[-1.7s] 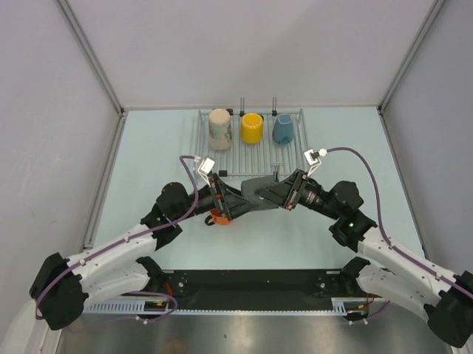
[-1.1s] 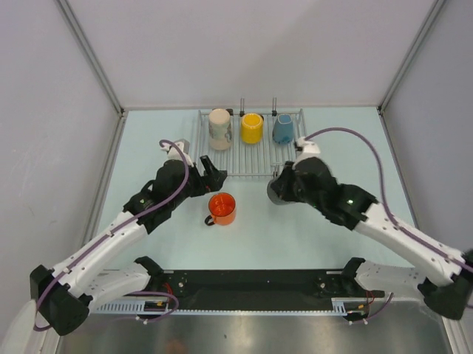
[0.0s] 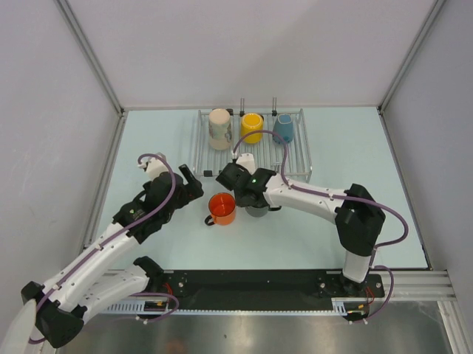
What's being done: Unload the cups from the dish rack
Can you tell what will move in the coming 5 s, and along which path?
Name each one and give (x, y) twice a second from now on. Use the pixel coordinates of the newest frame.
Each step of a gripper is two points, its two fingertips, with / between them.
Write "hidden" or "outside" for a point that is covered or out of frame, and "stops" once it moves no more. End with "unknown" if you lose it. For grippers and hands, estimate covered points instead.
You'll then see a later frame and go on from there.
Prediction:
robot's left gripper: (175, 194)/(198, 183) (176, 197)/(200, 186) (180, 198)/(204, 188) (182, 199)/(205, 189) (183, 195)/(207, 185) (216, 143)/(242, 138) (248, 118)/(273, 119) (239, 123)/(262, 124) (241, 122)/(264, 123) stops
robot's right gripper: (245, 199)/(247, 199) (244, 204)/(246, 203) (239, 207)/(241, 207) (238, 207)/(245, 206) (242, 175)/(252, 174) (285, 162)/(299, 163) (285, 160)/(299, 161) (283, 159)/(296, 161) (282, 163)/(295, 165) stops

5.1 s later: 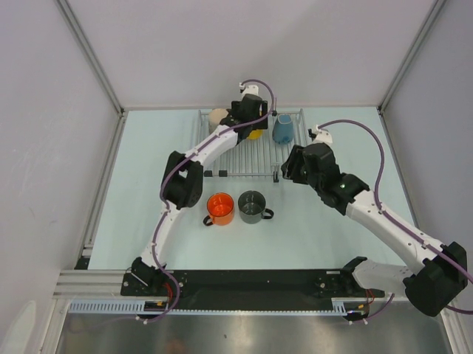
yellow mug: (253, 125) (260, 131) (251, 114) (248, 144) (244, 177) (251, 190) (254, 190) (270, 188) hidden hidden (298, 204)
robot's left gripper: (244, 122)/(263, 121) (250, 125)/(270, 126) (238, 99)/(261, 99) (227, 136)/(245, 133) (236, 178)/(241, 178) (243, 185)/(246, 187) (247, 188)/(251, 190) (252, 187)/(253, 189) (224, 165)/(239, 162) (191, 187)/(213, 177) (188, 194)/(210, 184)
robot's right gripper: (283, 166)/(295, 168) (291, 163)/(303, 166) (296, 162)/(309, 164) (304, 156)/(320, 162) (286, 176)/(294, 178) (261, 199)/(265, 198) (253, 194)/(256, 193) (259, 192)/(259, 192) (290, 176)/(291, 176) (298, 199)/(299, 199) (286, 205)/(287, 205)

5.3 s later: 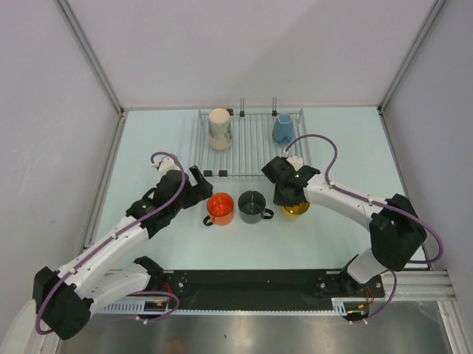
robot's left gripper: (188, 196)/(211, 186) (190, 198)/(212, 188) (192, 200)/(214, 190) (192, 199)/(215, 190) (202, 158)/(227, 151) (207, 144)/(233, 138) (195, 179)/(219, 171) (191, 183)/(216, 175) (195, 185)/(219, 178) stops
robot's right gripper: (282, 203)/(283, 203) (277, 207)/(278, 207) (273, 208)/(279, 208) (273, 179)/(281, 180) (290, 160)/(309, 163) (278, 142)/(305, 145) (277, 127)/(302, 129) (271, 124)/(295, 124) (274, 131)/(296, 130) stops

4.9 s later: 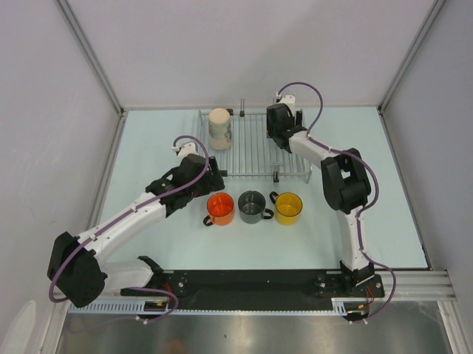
blue mug: hidden (280, 128) (277, 133) (271, 143) (261, 151) (251, 165) (249, 167) (244, 169) (237, 172) (237, 172) (230, 172)
robot's left gripper: (197, 187)/(222, 180) (197, 186)/(221, 179) (200, 188)/(223, 180) (213, 181)/(232, 174) (227, 178)/(243, 175) (231, 179)/(246, 182) (230, 175)/(243, 180) (241, 182)/(252, 186) (247, 182)/(249, 183) (247, 181)/(250, 182) (242, 190)/(244, 190)
robot's right gripper: (277, 130)/(296, 130) (275, 125)/(295, 126) (265, 141)/(283, 145) (268, 139)/(277, 146) (256, 152)/(259, 157) (246, 168)/(249, 170) (244, 169)/(248, 172) (240, 171)/(243, 174) (232, 177)/(235, 181) (234, 174)/(237, 179) (263, 146)/(270, 152)

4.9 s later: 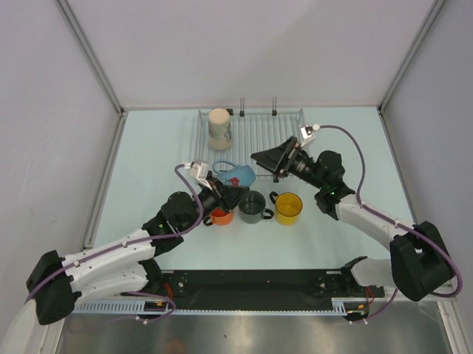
blue mug: (236, 177) (215, 158) (175, 148) (167, 151) stops
robot's left gripper: (245, 185)/(248, 186) (222, 160)/(225, 160) (174, 148)/(177, 147) (174, 148)/(177, 147) (178, 147)/(181, 146) (178, 151)/(180, 150) (173, 142)/(183, 138) (177, 122)/(197, 114) (201, 123)/(226, 121) (205, 124)/(229, 124) (210, 118)/(233, 118)
robot's right gripper: (252, 155)/(257, 161) (273, 136)/(290, 143) (288, 153)/(314, 162) (296, 158)/(321, 167) (291, 162)/(316, 170) (289, 164)/(315, 172) (288, 165)/(314, 172) (288, 165)/(313, 172) (287, 166)/(314, 173) (283, 170)/(309, 176) (281, 174)/(307, 179)

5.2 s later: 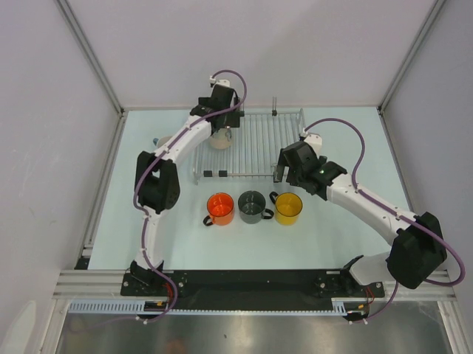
tall cream patterned mug: (220, 129) (220, 129) (222, 129) (232, 129) (241, 137) (244, 149) (248, 155) (253, 159) (253, 158) (288, 150) (332, 140)
robot's left gripper: (210, 122)/(233, 122) (211, 124)/(231, 124) (211, 124)/(231, 123) (218, 121)/(238, 118) (230, 142)/(243, 135) (238, 141)/(240, 133) (246, 152)/(246, 146) (248, 155)/(250, 152) (249, 157)/(249, 153) (248, 154)/(251, 151) (201, 142)/(219, 134)
robot's right gripper: (281, 174)/(307, 179) (281, 174)/(307, 178) (282, 173)/(308, 178) (289, 164)/(315, 170) (292, 156)/(314, 165) (279, 154)/(291, 162) (265, 154)/(275, 159) (253, 152)/(258, 155) (254, 152)/(255, 152) (273, 154)/(275, 155) (330, 134)/(333, 135)

